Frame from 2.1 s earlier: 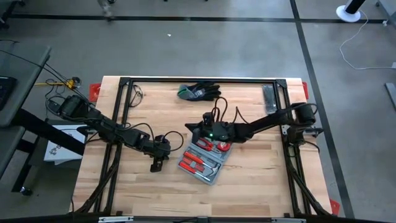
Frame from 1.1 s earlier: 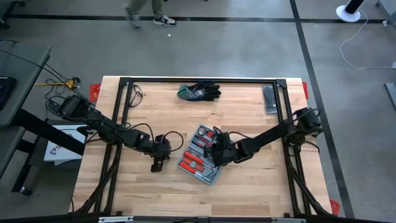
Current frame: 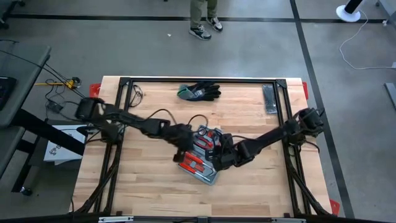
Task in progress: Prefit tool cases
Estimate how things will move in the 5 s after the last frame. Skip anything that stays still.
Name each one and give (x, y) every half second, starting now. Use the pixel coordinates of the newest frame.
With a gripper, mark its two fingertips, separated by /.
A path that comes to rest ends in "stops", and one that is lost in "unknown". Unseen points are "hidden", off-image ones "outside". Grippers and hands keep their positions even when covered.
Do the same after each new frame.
robot's left gripper: (194, 150)/(194, 150) (196, 149)/(196, 149) (192, 146)/(192, 146) (174, 139)/(174, 139) (173, 149)/(173, 149) (187, 162)/(187, 162) (188, 154)/(188, 154) (188, 126)/(188, 126) (193, 125)/(194, 128) (195, 126)/(196, 127) (196, 123)/(196, 124)
robot's right gripper: (214, 149)/(214, 149) (218, 151)/(218, 151) (219, 144)/(219, 144) (235, 165)/(235, 165) (230, 159)/(230, 159) (222, 139)/(222, 139) (234, 124)/(234, 124) (233, 144)/(233, 144) (232, 155)/(232, 155) (232, 154)/(232, 154) (234, 163)/(234, 163)

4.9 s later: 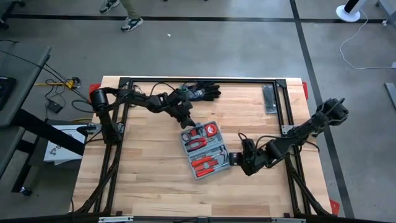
blue-grey tool case: (206, 150) (205, 153) (203, 159) (198, 159) (196, 157) (196, 157) (199, 157) (205, 154) stops
robot's left gripper: (195, 125)/(195, 125) (197, 128)/(197, 128) (200, 143)/(200, 143) (195, 165)/(195, 165) (195, 167)/(195, 167) (182, 154)/(182, 154) (181, 160)/(181, 160) (185, 155)/(185, 155) (181, 151)/(181, 151) (177, 148)/(177, 148) (181, 148)/(181, 148)
robot's right gripper: (233, 159)/(233, 159) (229, 174)/(229, 174) (219, 179)/(219, 179) (217, 172)/(217, 172) (221, 172)/(221, 172) (213, 157)/(213, 157) (210, 154)/(210, 154) (212, 152)/(212, 152) (195, 143)/(195, 143) (190, 149)/(190, 149) (201, 135)/(201, 135)

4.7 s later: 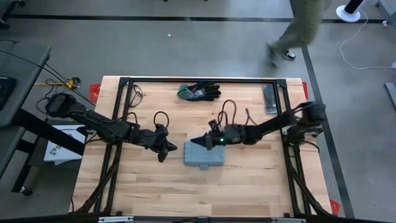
robot's left gripper: (177, 148)/(177, 148) (182, 141)/(182, 141) (161, 118)/(161, 118) (154, 119)/(154, 119) (158, 126)/(158, 126) (158, 125)/(158, 125) (158, 129)/(158, 129) (160, 136)/(160, 136) (161, 132)/(161, 132) stops
robot's right gripper: (191, 142)/(191, 142) (212, 120)/(212, 120) (251, 98)/(251, 98) (248, 113)/(248, 113) (249, 119)/(249, 119) (254, 117)/(254, 117) (250, 120)/(250, 120) stops

